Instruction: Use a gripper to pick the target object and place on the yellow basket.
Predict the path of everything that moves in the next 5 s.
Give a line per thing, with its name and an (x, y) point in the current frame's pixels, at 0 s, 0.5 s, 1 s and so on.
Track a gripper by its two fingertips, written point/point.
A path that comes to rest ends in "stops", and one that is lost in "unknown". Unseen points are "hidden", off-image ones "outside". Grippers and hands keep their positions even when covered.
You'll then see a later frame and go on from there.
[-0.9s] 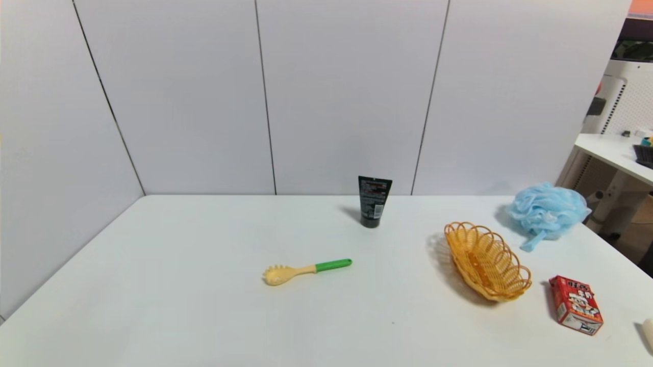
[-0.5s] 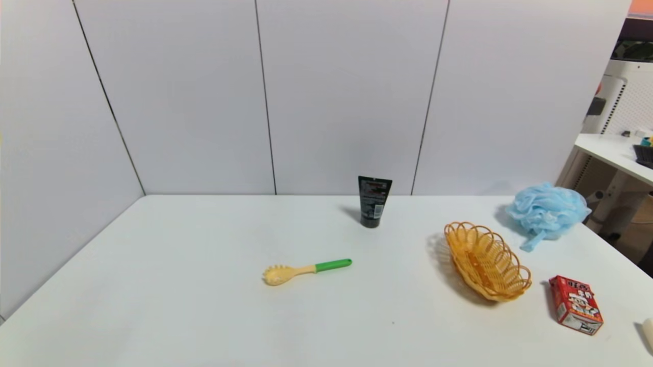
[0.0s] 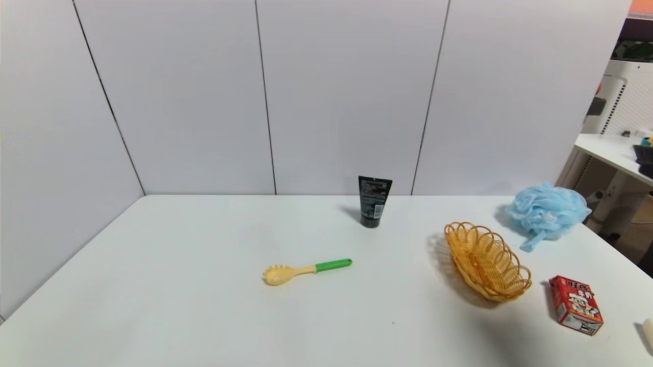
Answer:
blue bath sponge: (549, 212) (549, 212) (549, 212) (549, 212) (549, 212) (548, 212) (546, 211) (544, 211) (541, 203) (537, 193) (530, 189)
robot's right gripper: (645, 164)/outside (560, 135)/(621, 140) (542, 153)/(598, 158) (523, 159)/(574, 163) (527, 180)/(580, 183) (539, 190)/(593, 195) (530, 207)/(581, 214) (537, 216)/(565, 220) (551, 212)/(554, 213) (561, 190)/(564, 191) (547, 201)/(550, 201)

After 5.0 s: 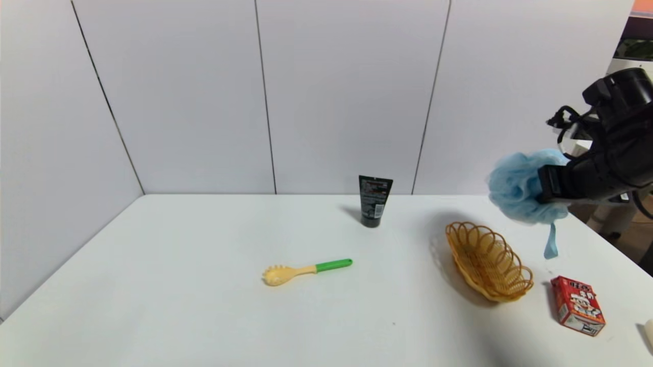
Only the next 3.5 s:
blue bath sponge: (530, 189) (517, 225) (504, 243) (501, 253) stops
robot's right gripper: (547, 201)/(550, 201) (533, 241)/(536, 240) (523, 257)/(526, 256) (503, 255)/(534, 253) (515, 242)/(564, 239) (575, 252)/(637, 248) (639, 325)/outside outside

